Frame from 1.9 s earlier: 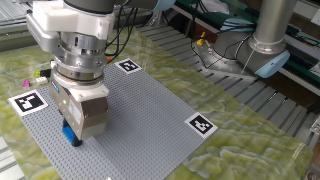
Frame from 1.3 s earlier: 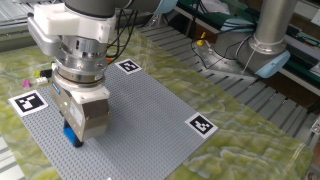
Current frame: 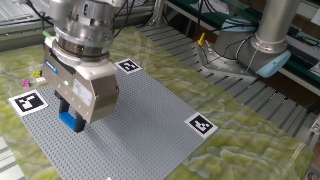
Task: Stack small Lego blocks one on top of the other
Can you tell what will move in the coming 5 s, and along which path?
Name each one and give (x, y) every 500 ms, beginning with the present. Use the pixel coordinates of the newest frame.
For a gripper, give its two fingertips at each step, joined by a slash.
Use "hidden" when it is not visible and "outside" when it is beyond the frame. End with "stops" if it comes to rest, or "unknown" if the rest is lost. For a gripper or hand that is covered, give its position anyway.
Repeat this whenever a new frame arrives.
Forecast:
blue Lego brick: (70, 122) (66, 126) (63, 130) (64, 132) (65, 132) (66, 133) stops
robot gripper: (63, 116)/(79, 131) (61, 121)/(75, 135) (58, 125)/(71, 139) (59, 127)/(71, 142) (61, 127)/(72, 142) (62, 128)/(74, 143) stops

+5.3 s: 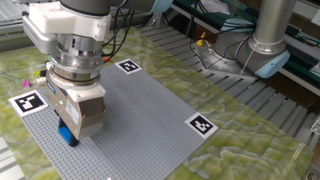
blue Lego brick: (66, 135) (66, 134) (65, 134) (65, 134) (66, 135) (66, 136) (66, 136) (64, 136) (62, 138) (60, 138) (59, 139)
robot gripper: (62, 130)/(73, 145) (62, 129)/(73, 145) (61, 129)/(72, 145) (61, 129)/(71, 145) (62, 130)/(72, 146) (63, 131)/(74, 146) (62, 131)/(74, 146) (60, 131)/(71, 146) (58, 132)/(69, 147) (56, 133)/(67, 148) (55, 134)/(66, 149)

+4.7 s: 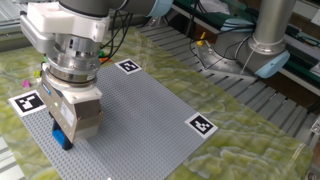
blue Lego brick: (59, 138) (58, 139) (57, 139) (58, 139) (62, 136) (64, 135) stops
robot gripper: (56, 134)/(66, 148) (55, 134)/(66, 149) (54, 134)/(65, 149) (55, 133)/(66, 149) (58, 131)/(70, 146) (60, 130)/(71, 145) stops

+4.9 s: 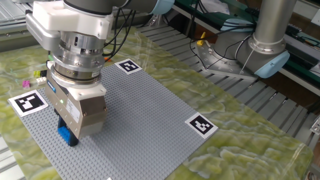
robot gripper: (62, 129)/(73, 145) (61, 130)/(72, 145) (60, 130)/(71, 145) (58, 130)/(69, 146) (54, 127)/(69, 149) (54, 127)/(70, 149) (51, 126)/(72, 147) (48, 132)/(72, 152) (42, 145)/(71, 162) (41, 146)/(71, 161) (45, 143)/(74, 157)

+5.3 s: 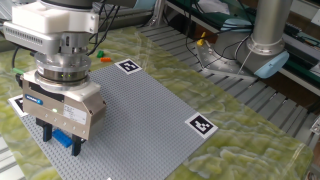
robot gripper: (46, 141)/(75, 155) (47, 140)/(76, 154) (51, 140)/(74, 153) (54, 141)/(73, 152) (54, 142)/(73, 152) (56, 143)/(75, 154) (56, 142)/(75, 152) (57, 139)/(76, 150) (59, 138)/(79, 149) (62, 137)/(81, 148) (62, 138)/(81, 148)

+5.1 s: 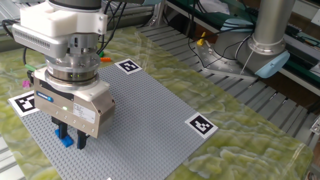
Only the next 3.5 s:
robot gripper: (62, 138)/(81, 148) (62, 137)/(81, 147) (65, 126)/(85, 137) (66, 103)/(86, 114) (75, 81)/(95, 89) (83, 75)/(101, 83) (81, 78)/(97, 89) (82, 87)/(90, 92)

